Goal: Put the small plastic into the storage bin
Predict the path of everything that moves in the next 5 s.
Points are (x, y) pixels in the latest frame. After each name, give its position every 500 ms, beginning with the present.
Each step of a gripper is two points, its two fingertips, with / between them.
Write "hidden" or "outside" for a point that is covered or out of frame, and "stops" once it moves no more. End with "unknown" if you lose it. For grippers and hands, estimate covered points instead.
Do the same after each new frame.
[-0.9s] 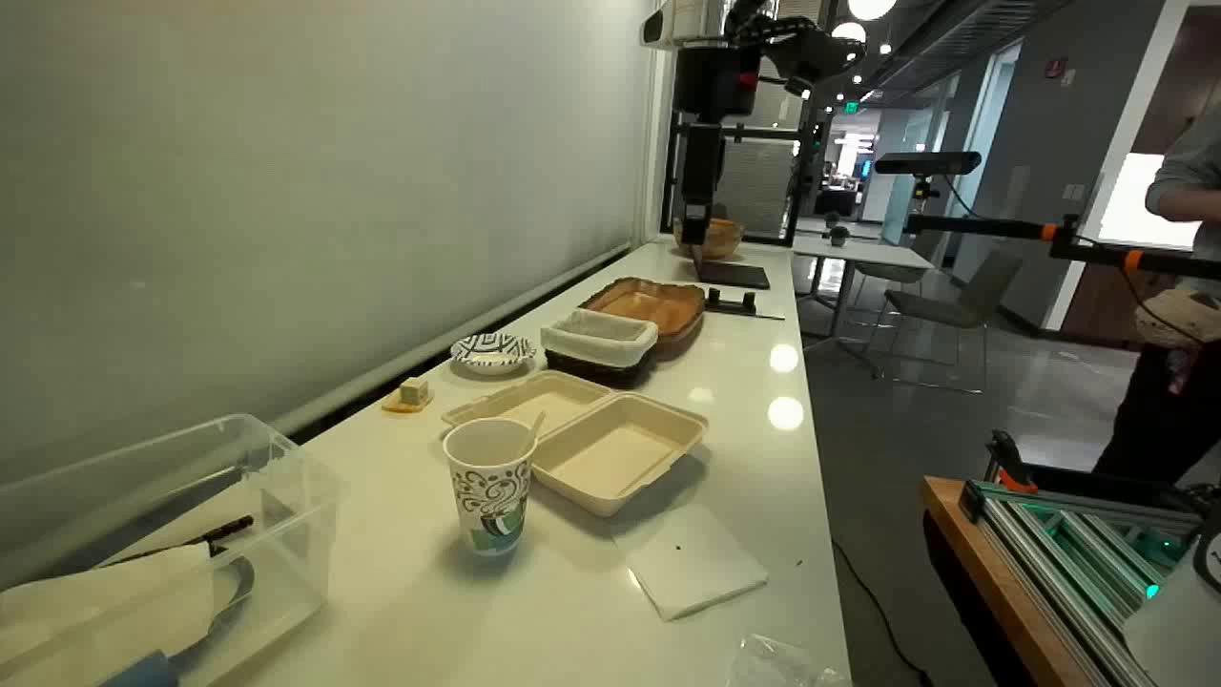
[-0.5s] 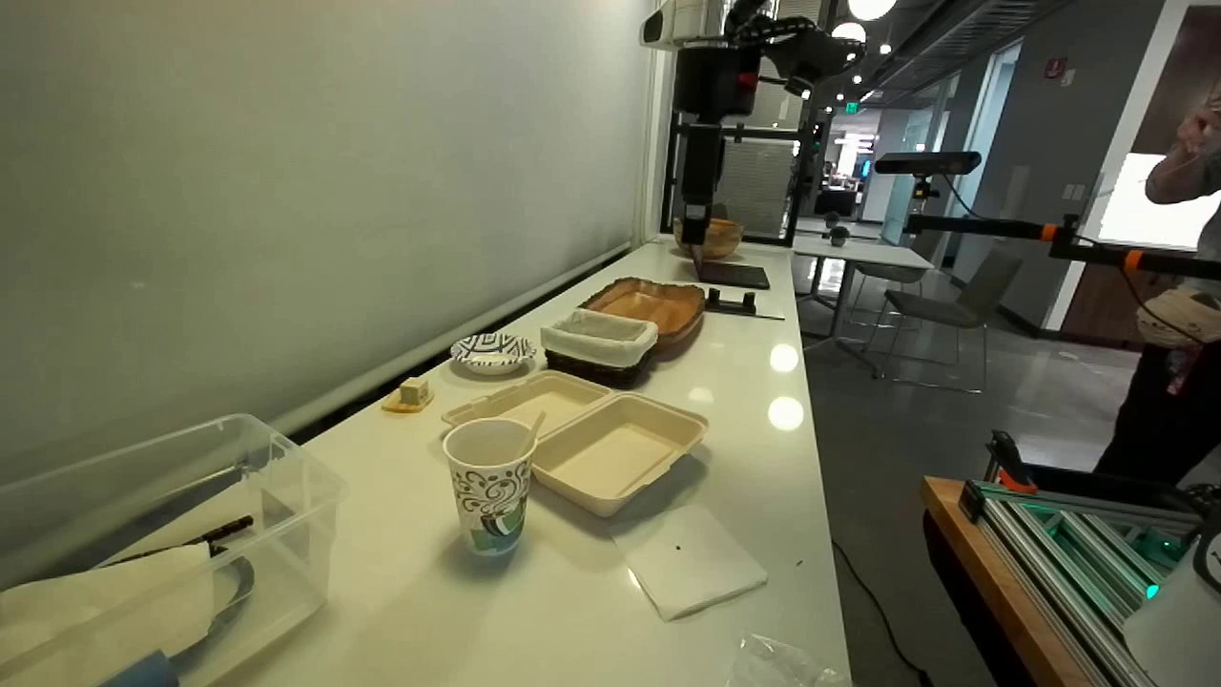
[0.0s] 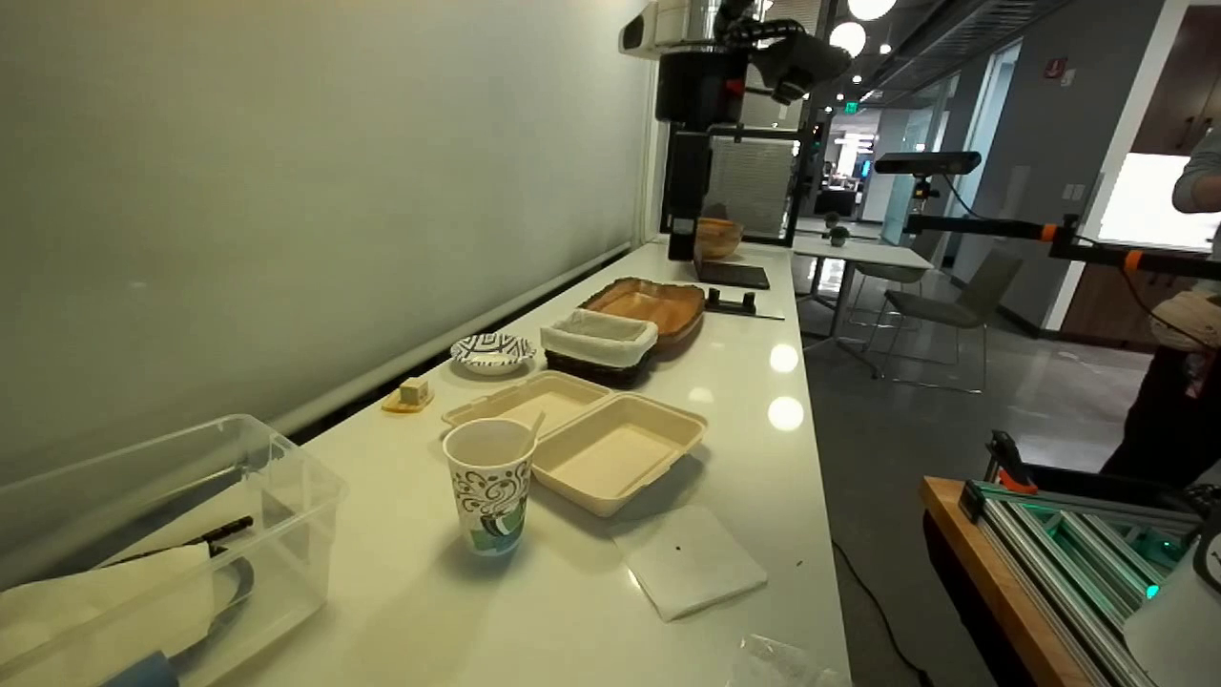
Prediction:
small clear plastic bag: (786, 677) (786, 677) (786, 677) (786, 677) (786, 678) (784, 681) (782, 683) (748, 670) (698, 588) (629, 486) (551, 381)
gripper: (682, 245)/(680, 262) (661, 387)/(669, 422) (674, 445)/(687, 494) (690, 526)/(697, 594) (693, 615)/outside outside outside (695, 675)/(695, 676) (623, 492)/(622, 493) (622, 438)/(621, 439) (501, 284)/(501, 285)

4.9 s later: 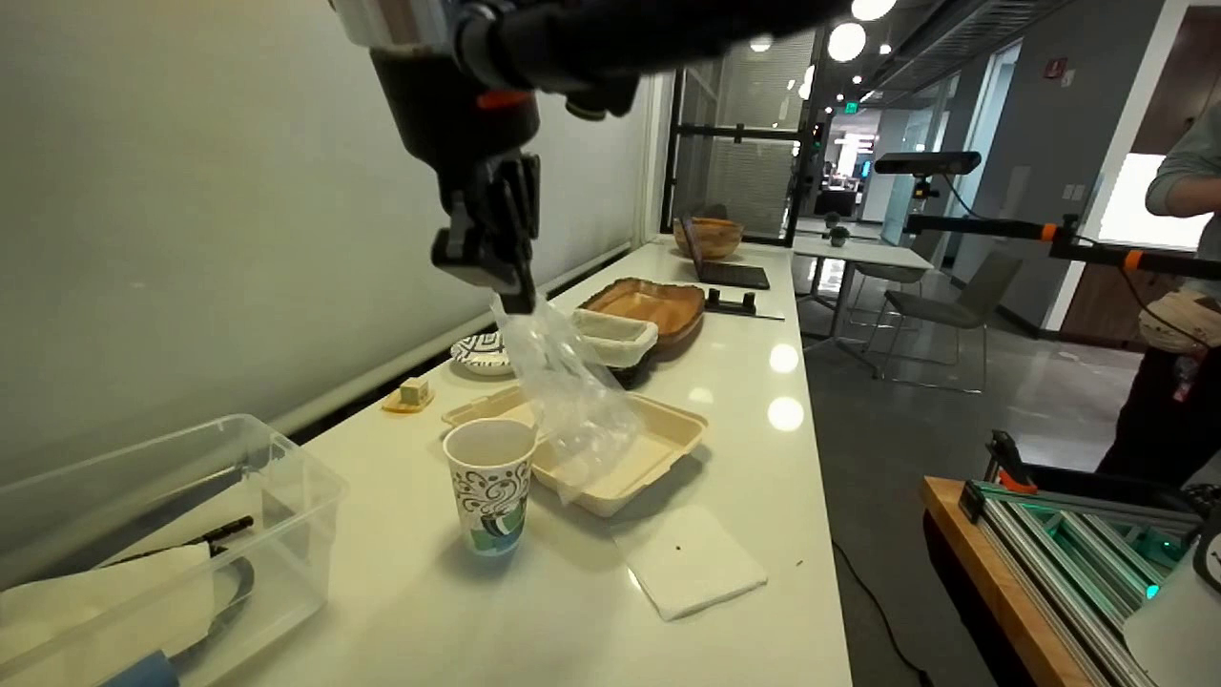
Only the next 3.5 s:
small clear plastic bag: (568, 397) (446, 286) (440, 274) (316, 250) (131, 310) (86, 479) (92, 600) (92, 601)
gripper: (524, 308)/(524, 309) (389, 191)/(389, 192) (397, 191)/(396, 192) (262, 138)/(262, 139) (2, 206)/(2, 207) outside outside outside

